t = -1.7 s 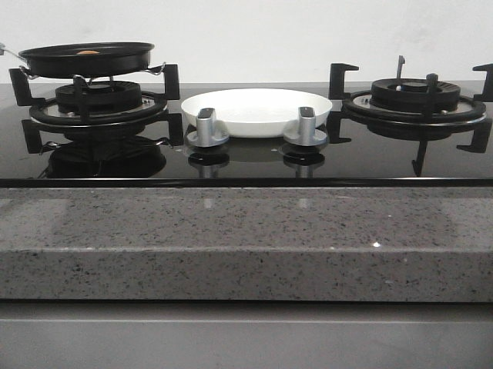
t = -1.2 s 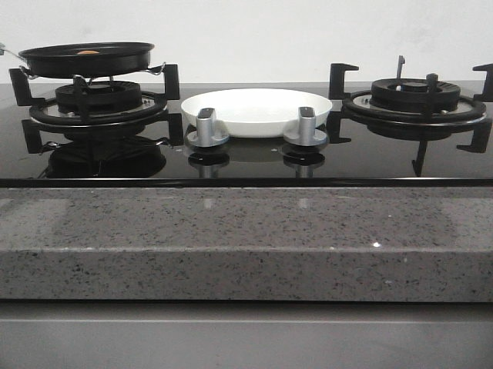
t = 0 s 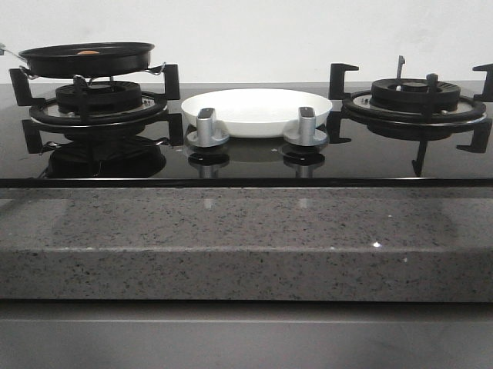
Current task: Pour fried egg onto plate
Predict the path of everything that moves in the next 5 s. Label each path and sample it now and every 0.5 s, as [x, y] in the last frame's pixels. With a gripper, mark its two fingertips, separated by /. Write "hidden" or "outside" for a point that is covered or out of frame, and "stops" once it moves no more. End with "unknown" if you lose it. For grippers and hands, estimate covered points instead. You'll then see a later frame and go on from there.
robot's right gripper: outside outside outside outside outside outside [376, 8]/[416, 14] [340, 55]/[365, 58] [317, 93]/[339, 97] [316, 106]/[324, 108] [317, 103]/[319, 103]

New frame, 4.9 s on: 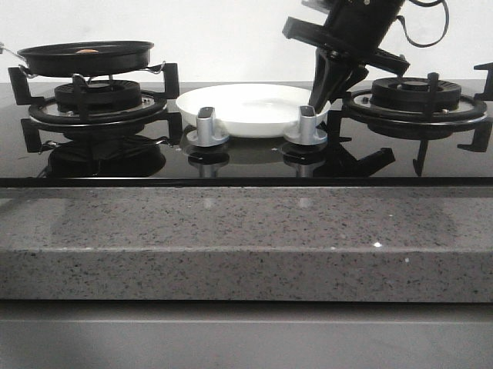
white plate: [253, 110] hidden hidden [243, 33] [243, 90] [243, 108] stops
robot's right gripper: [317, 105]/[319, 105] [319, 34]/[322, 35] outside [342, 43]/[345, 44] [333, 86]/[336, 87] [333, 95]/[336, 95] stops

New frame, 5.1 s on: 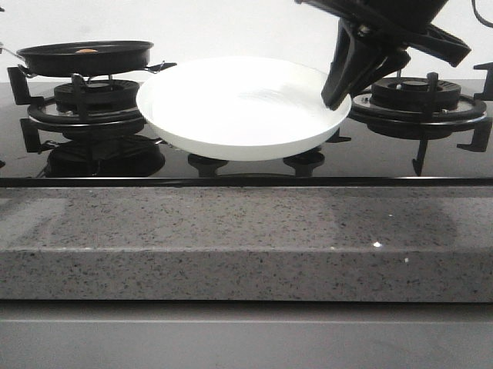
black frying pan: [85, 59] [86, 59] [86, 58] [84, 42] [90, 16] [138, 1] [212, 3] [225, 7] [190, 7] [85, 21] [87, 36]
fried egg: [89, 56] hidden hidden [89, 40] [86, 25] hidden [201, 9] [222, 33] [224, 96] stops

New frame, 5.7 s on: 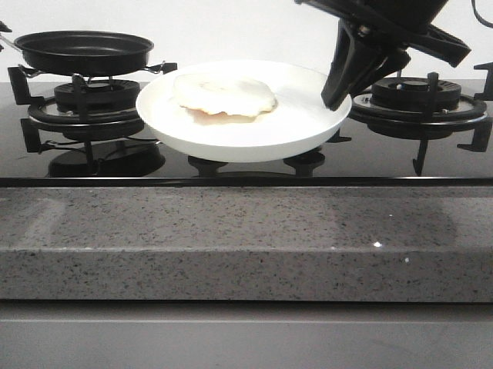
white plate: [243, 111] [243, 111] [243, 111] [243, 111] [243, 111] [243, 111] [254, 70] [263, 42] [259, 74] [255, 105] [254, 111]
fried egg: [224, 96] [224, 96] [224, 96] [224, 96] [224, 96] [224, 96] [235, 56] [245, 31] [243, 64] [241, 96] [240, 102]
robot's right gripper: [333, 95]/[336, 96] [333, 95]/[336, 96] [333, 95]/[336, 96] [333, 95]/[336, 96] [333, 95]/[336, 96] [333, 95]/[336, 96] [336, 48]/[338, 49] [332, 37]/[335, 38] [322, 98]/[324, 99] [304, 51]/[326, 60] outside

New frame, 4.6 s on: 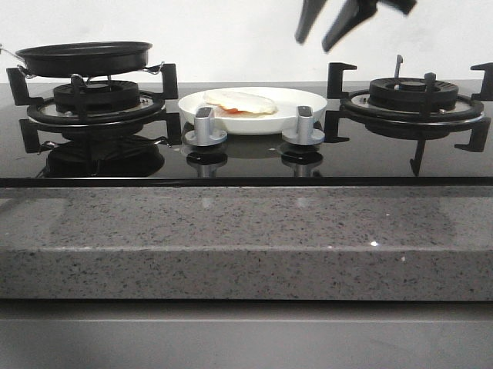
robot's right gripper: [302, 36]/[325, 45] outside outside outside outside stops

